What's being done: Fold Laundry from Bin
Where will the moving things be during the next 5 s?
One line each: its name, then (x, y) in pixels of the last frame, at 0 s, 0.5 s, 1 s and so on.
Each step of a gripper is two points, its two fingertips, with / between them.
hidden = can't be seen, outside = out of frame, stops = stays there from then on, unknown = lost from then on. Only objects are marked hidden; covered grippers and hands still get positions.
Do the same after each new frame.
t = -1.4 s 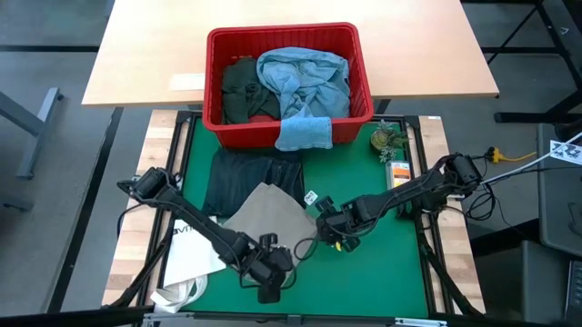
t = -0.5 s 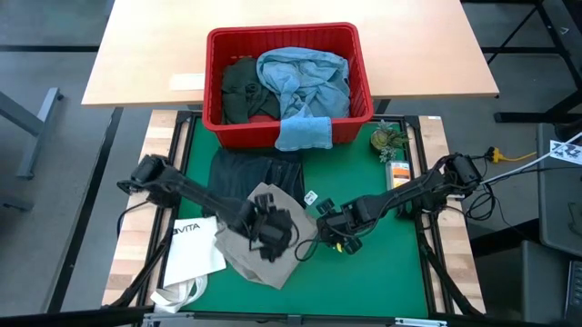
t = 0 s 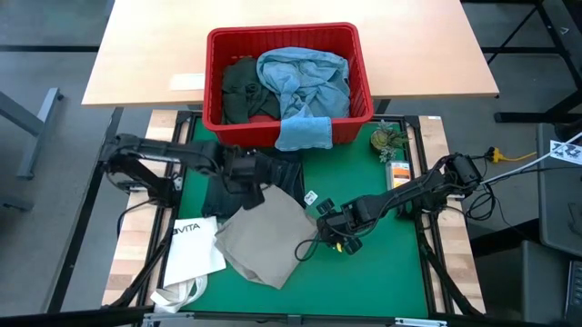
folded beige garment: (266, 235) (266, 235) (266, 235) (266, 235) (265, 236) (263, 237) (262, 236) (261, 234) (261, 229) (253, 215) (256, 210)
left gripper: (269, 175)/(267, 191) (269, 178)/(266, 192) (269, 181)/(265, 193) (268, 184)/(264, 193) (267, 187)/(264, 193) (266, 189)/(263, 192) (263, 188)/(260, 192) (255, 189)/(253, 192) (250, 184)/(248, 188) (234, 169)/(233, 173) (237, 167)/(236, 171)
right gripper: (314, 226)/(317, 235) (313, 226)/(317, 235) (313, 225)/(316, 235) (312, 224)/(316, 234) (310, 227)/(312, 233) (308, 228)/(310, 232) (306, 223)/(308, 227) (304, 212)/(305, 216) (300, 198)/(301, 203) (290, 183)/(291, 187) (292, 179)/(293, 183)

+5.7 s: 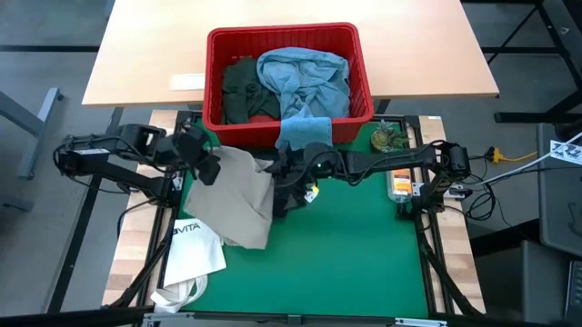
folded beige garment: (232, 196) (242, 193) (250, 189) (252, 183) stops
left gripper: (214, 150)/(213, 153) (223, 155)/(222, 159) (232, 155)/(231, 159) (233, 150)/(232, 153) (230, 146)/(229, 155) (222, 149)/(222, 162) (217, 167)/(215, 179) (217, 189)/(213, 200) (218, 211)/(211, 221) (231, 202)/(223, 213) (232, 170)/(226, 183)
right gripper: (268, 166)/(269, 171) (275, 158)/(276, 163) (281, 155)/(282, 160) (285, 151)/(286, 155) (286, 148)/(287, 156) (285, 154)/(286, 166) (282, 173)/(286, 186) (284, 191)/(288, 203) (285, 208)/(290, 219) (286, 191)/(291, 203) (283, 166)/(285, 180)

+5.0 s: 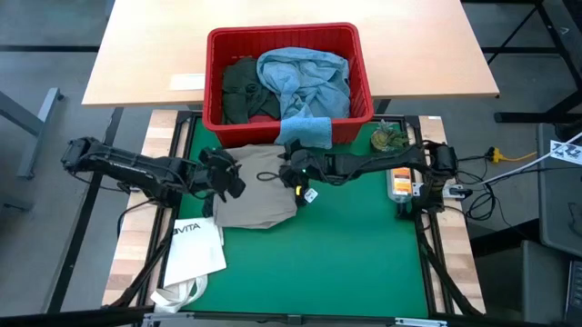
left gripper: (232, 170)/(226, 183) (229, 165)/(226, 175) (228, 160)/(226, 168) (230, 157)/(229, 164) (229, 155)/(227, 163) (224, 154)/(222, 164) (228, 148)/(227, 159) (234, 146)/(234, 156) (240, 145)/(240, 153) (236, 147)/(236, 152) (225, 152)/(225, 157)
right gripper: (283, 166)/(285, 180) (281, 163)/(283, 175) (280, 160)/(282, 169) stops

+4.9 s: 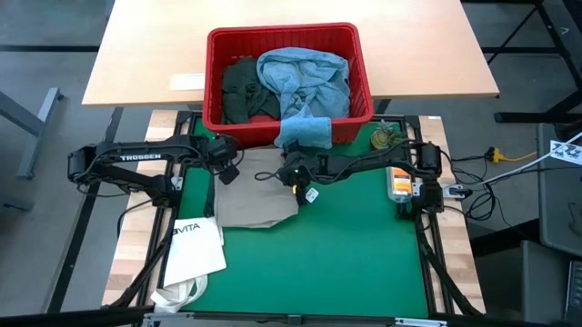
left gripper: (226, 152)/(226, 156) (223, 151)/(223, 160) (225, 169)/(222, 179) (227, 187)/(221, 198) (222, 205)/(216, 214) (220, 209)/(215, 218) (219, 211)/(215, 217) (221, 211)/(217, 216) (226, 210)/(221, 216) (227, 209)/(221, 217) (239, 198)/(232, 208)
right gripper: (280, 161)/(281, 166) (280, 160)/(282, 170) (283, 181)/(286, 191) (285, 203)/(290, 213) (286, 207)/(291, 217) (286, 207)/(291, 217) (286, 207)/(291, 217) (286, 207)/(291, 217) (286, 207)/(291, 217) (285, 206)/(290, 217) (279, 187)/(283, 200)

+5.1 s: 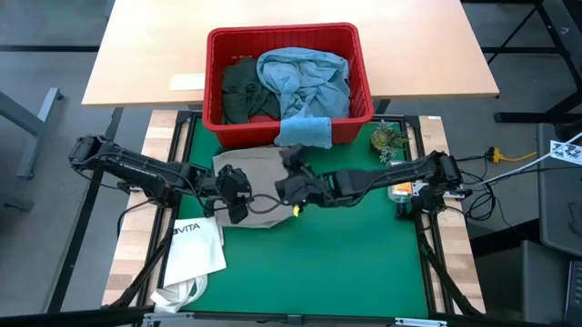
light blue shirt: (306, 93) (306, 93) (306, 93) (306, 93) (306, 93) (306, 92) (303, 87) (308, 77) (309, 80) stops
left gripper: (242, 195)/(235, 206) (252, 192)/(248, 202) (252, 192)/(248, 202) (252, 192)/(248, 202) (253, 190)/(250, 200) (253, 190)/(250, 200) (253, 183)/(256, 193) (260, 153)/(268, 163) (264, 116)/(273, 126) (264, 109)/(275, 123) (267, 102)/(279, 117)
right gripper: (277, 182)/(281, 195) (306, 167)/(308, 182) (320, 130)/(319, 145) (308, 126)/(306, 142) (306, 128)/(306, 135) (306, 125)/(306, 130) (315, 73)/(314, 77) (344, 25)/(342, 29) (345, 33)/(343, 37) (344, 34)/(342, 39) (342, 37)/(341, 42)

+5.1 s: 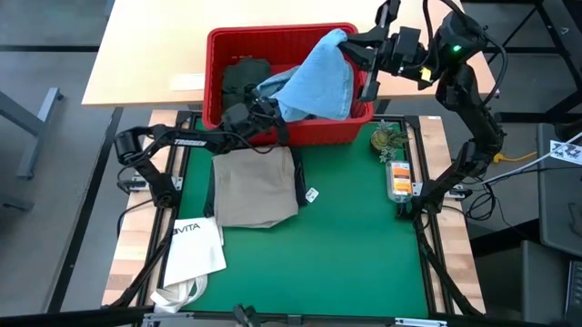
light blue shirt: (312, 83) (312, 83) (311, 84) (310, 85) (310, 85) (310, 82) (309, 82) (308, 91) (306, 106) (296, 134) (293, 168)
left gripper: (268, 100)/(280, 115) (270, 100)/(283, 116) (273, 104)/(285, 120) (275, 109)/(288, 126) (276, 114)/(285, 124) (275, 112)/(279, 117) (275, 107)/(278, 112) (282, 105)/(283, 110) (290, 125)/(290, 130) (289, 191)/(287, 196) (275, 231)/(272, 235)
right gripper: (342, 38)/(340, 43) (341, 40)/(339, 45) (340, 41)/(338, 45) (340, 41)/(338, 45) (340, 41)/(338, 45) (346, 35)/(344, 40) (352, 36)/(351, 40) (354, 54)/(353, 59) (355, 66)/(356, 73) (355, 64)/(357, 78) (356, 64)/(357, 78)

